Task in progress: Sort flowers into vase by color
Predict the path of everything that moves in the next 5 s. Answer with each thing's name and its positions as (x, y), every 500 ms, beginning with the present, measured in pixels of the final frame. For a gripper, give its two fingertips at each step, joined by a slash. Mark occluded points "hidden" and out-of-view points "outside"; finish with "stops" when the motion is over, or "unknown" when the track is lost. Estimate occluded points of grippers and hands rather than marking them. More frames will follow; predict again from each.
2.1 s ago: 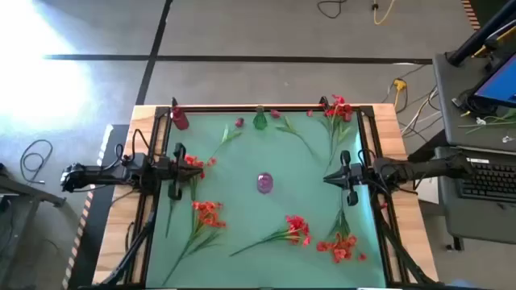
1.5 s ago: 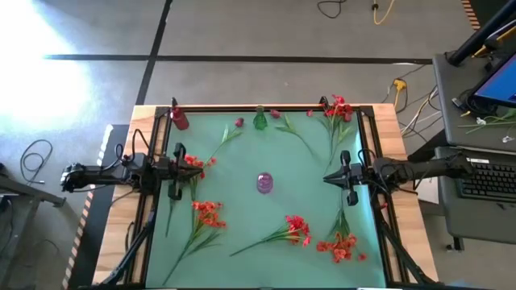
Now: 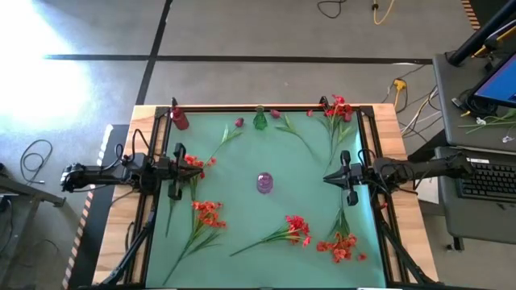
robot's left gripper: (202, 171)/(202, 171) (202, 171)/(202, 171) (202, 171)/(202, 171) (195, 164)/(195, 164) (194, 156)/(194, 156) (214, 165)/(214, 165) (219, 189)/(219, 189) (213, 224)/(213, 224) (199, 222)/(201, 224) (182, 235)/(193, 243) (182, 241)/(195, 249)
robot's right gripper: (323, 182)/(323, 181) (323, 182)/(323, 181) (323, 182)/(323, 181) (323, 182)/(322, 181) (324, 171)/(324, 170) (322, 158)/(323, 157) stops

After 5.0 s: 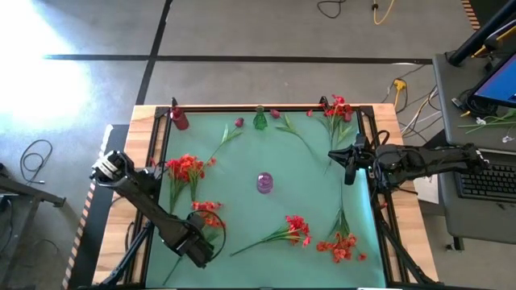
orange-red flower bunch: (200, 230) (200, 230) (200, 230) (200, 231) (201, 232) (201, 233) (222, 231) (253, 212) (260, 179) (250, 141) (239, 106)
robot's left gripper: (182, 241)/(195, 249) (186, 244)/(198, 253) (185, 244)/(197, 252) (186, 244)/(196, 251) (189, 246)/(194, 249) (191, 248)/(191, 248) (211, 249)/(211, 249) (245, 221)/(245, 221) (259, 183)/(259, 183) (249, 147)/(249, 147) (247, 115)/(247, 115)

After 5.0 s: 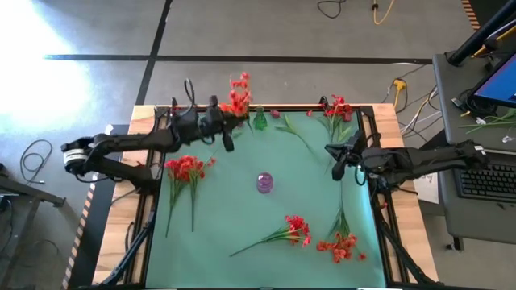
orange-red flower bunch: (239, 106) (246, 82) (250, 73) (253, 68) (256, 75) (260, 83) (262, 86) stops
robot's left gripper: (247, 115)/(247, 115) (260, 89)/(260, 90) (257, 83)/(257, 83) (256, 84)/(256, 84) (258, 88)/(258, 88) (255, 91)/(258, 95) (248, 101)/(251, 107) (237, 108)/(240, 114) (225, 133)/(229, 138) (215, 147)/(220, 153) (211, 155)/(217, 161)
robot's right gripper: (323, 149)/(324, 148) (317, 140)/(317, 139) stops

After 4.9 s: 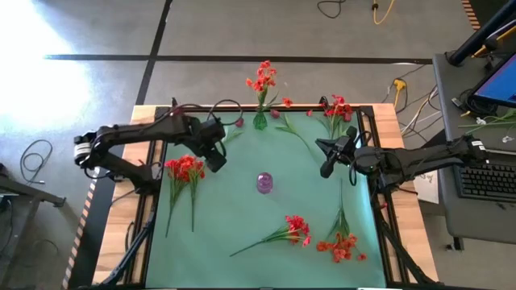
robot's left gripper: (211, 153)/(217, 159) (203, 170)/(210, 176) (205, 182)/(212, 189) (221, 193)/(224, 202) (223, 192)/(225, 202) (220, 187)/(222, 196) (219, 187)/(222, 196) (214, 186)/(216, 195) (210, 182)/(212, 191) stops
robot's right gripper: (315, 141)/(316, 140) (316, 142)/(316, 141) (312, 150)/(312, 149) (309, 177)/(309, 176) (313, 183)/(314, 183) (328, 175)/(329, 174) (326, 158)/(332, 155) (321, 144)/(329, 141) (329, 137)/(339, 134) stops

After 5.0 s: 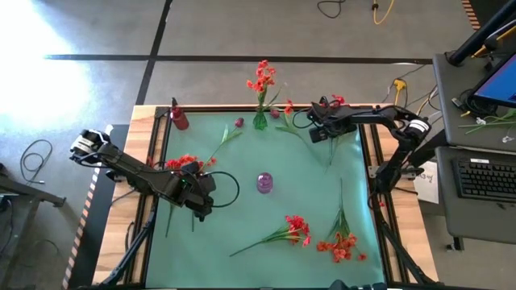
pinkish-red flower bunch: (334, 122) (331, 122) (330, 119) (327, 108) (321, 107) (299, 125) (295, 143) (280, 145) (274, 145) (273, 146) (269, 150)
robot's right gripper: (328, 135)/(337, 132) (329, 135)/(330, 134) (330, 130)/(330, 130) (327, 125)/(327, 125) (324, 126)/(324, 126) (300, 143)/(300, 143) (283, 161)/(283, 160) (268, 160)/(268, 159) (267, 158)/(267, 157) (265, 160)/(266, 159) (264, 162)/(264, 161)

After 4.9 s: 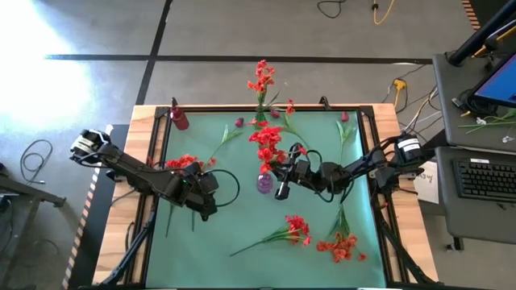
pinkish-red flower bunch: (270, 148) (266, 158) (263, 162) stops
dark pink tulip: (291, 130) (291, 130) (291, 130) (291, 130) (291, 130) (291, 130) (291, 130) (291, 130) (292, 131) (302, 136) (298, 139)
robot's left gripper: (211, 183)/(214, 192) (210, 184)/(213, 193) (193, 192)/(197, 201) (181, 195)/(189, 201) (181, 190)/(191, 199) (195, 196)/(203, 207) (199, 189)/(207, 201) (201, 185)/(208, 197) (203, 180)/(210, 193) (206, 180)/(212, 193) (208, 191)/(211, 205)
robot's right gripper: (264, 162)/(264, 161) (261, 167)/(264, 161) (272, 175)/(275, 163) (288, 179)/(291, 167) (295, 190)/(298, 179) (306, 201)/(310, 193) (310, 168)/(317, 163) (300, 144)/(307, 140) (304, 144)/(307, 142) (315, 146)/(315, 146) (318, 152)/(318, 152)

